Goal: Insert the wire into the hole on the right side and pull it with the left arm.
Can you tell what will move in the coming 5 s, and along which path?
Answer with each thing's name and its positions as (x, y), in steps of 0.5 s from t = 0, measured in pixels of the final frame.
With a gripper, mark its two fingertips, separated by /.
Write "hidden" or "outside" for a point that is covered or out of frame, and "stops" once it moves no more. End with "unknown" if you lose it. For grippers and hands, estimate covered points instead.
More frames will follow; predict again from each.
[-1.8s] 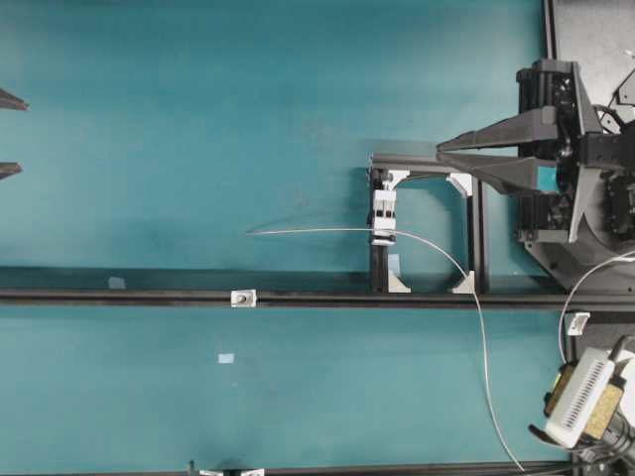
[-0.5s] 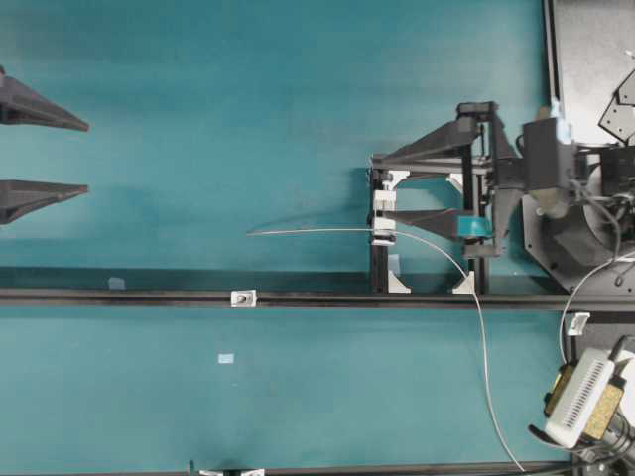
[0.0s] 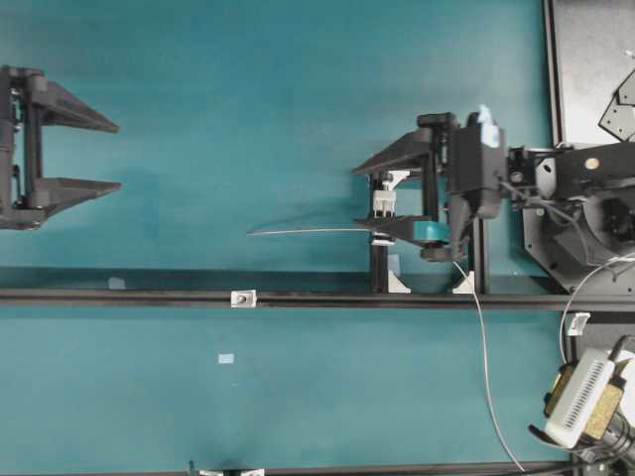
thin white wire: (449, 258) (449, 258) (449, 258) (449, 258) (449, 258) (449, 258) (448, 257) (447, 257) (444, 256) (433, 258) (418, 261)
robot's left gripper: (119, 130)/(121, 191) (144, 138)/(147, 196) (146, 140)/(149, 197) (146, 140)/(149, 197) (147, 140)/(150, 197) (147, 140)/(150, 196) (146, 140)/(149, 196) (146, 140)/(149, 197) (146, 140)/(149, 196) (151, 138)/(154, 195) (154, 149)/(155, 207)
robot's right gripper: (360, 226)/(361, 169) (324, 233)/(328, 179) (304, 237)/(309, 186) (292, 238)/(297, 187) (287, 236)/(293, 185) (287, 230)/(291, 191) (289, 210)/(289, 209) (289, 211)/(289, 209) (289, 202)/(289, 200) (298, 192)/(298, 191) (301, 193)/(301, 191)

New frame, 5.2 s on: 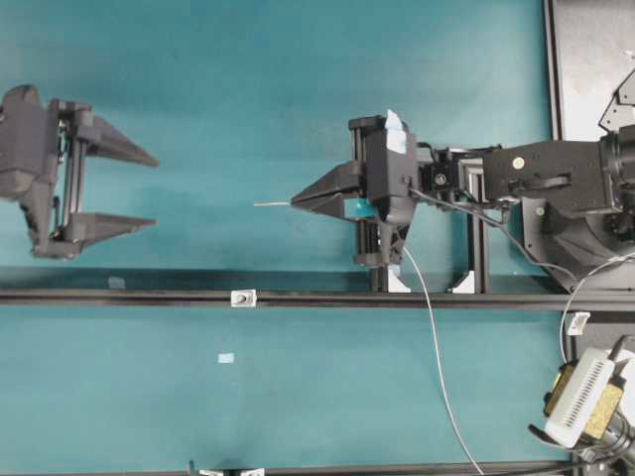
thin white wire: (413, 262) (422, 279) (423, 296) (423, 317) (420, 328) (414, 327) (407, 326) (407, 326) (403, 329) (399, 330) (391, 332)
robot's left gripper: (156, 165)/(154, 224) (158, 195)/(151, 254) (170, 219)/(162, 276) (188, 243)/(178, 299) (196, 256)/(184, 312) (201, 258)/(189, 314) (202, 257)/(190, 313) (203, 258)/(191, 313) stops
robot's right gripper: (301, 203)/(301, 202) (312, 233)/(312, 231) (315, 265)/(315, 263) (319, 298)/(319, 297) (315, 309)/(315, 307) (315, 299)/(315, 298) (314, 299)/(314, 298) (312, 300)/(313, 298) (308, 303)/(309, 302) (305, 303)/(305, 302) (299, 303)/(299, 302)

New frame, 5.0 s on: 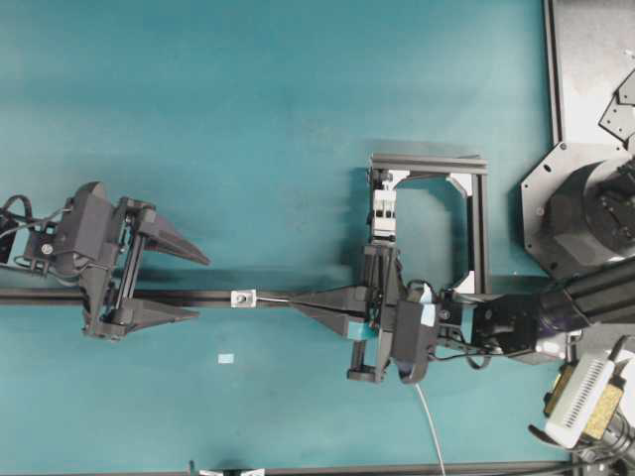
thin white wire: (391, 332) (375, 327) (362, 329) (356, 330) (353, 330) (351, 331) stops
robot's left gripper: (206, 260)/(196, 315) (206, 261)/(196, 315) (206, 261)/(196, 315) (208, 262)/(198, 316) (213, 263)/(203, 317) (223, 261)/(217, 313) (227, 264)/(222, 315) (227, 288)/(227, 292) (225, 294)/(225, 294) stops
robot's right gripper: (299, 303)/(299, 302) (288, 293)/(289, 291) (275, 296)/(275, 295) (267, 297)/(268, 295) (263, 298)/(264, 297) (263, 298)/(263, 297) (263, 298)/(263, 297) (262, 298)/(263, 296) (263, 300)/(263, 298) (260, 309)/(263, 290) (263, 334)/(272, 275)

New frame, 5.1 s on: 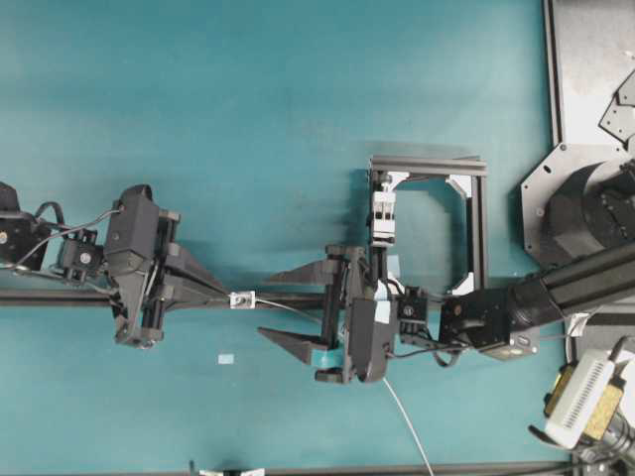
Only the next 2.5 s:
thin white wire: (347, 334) (321, 335) (299, 326) (294, 323) (289, 320) (284, 317)
robot's left gripper: (225, 295)/(225, 295) (184, 290)/(184, 290) (138, 282)/(138, 282) (100, 281)/(100, 281) (97, 282)/(97, 282) (100, 260)/(91, 305)

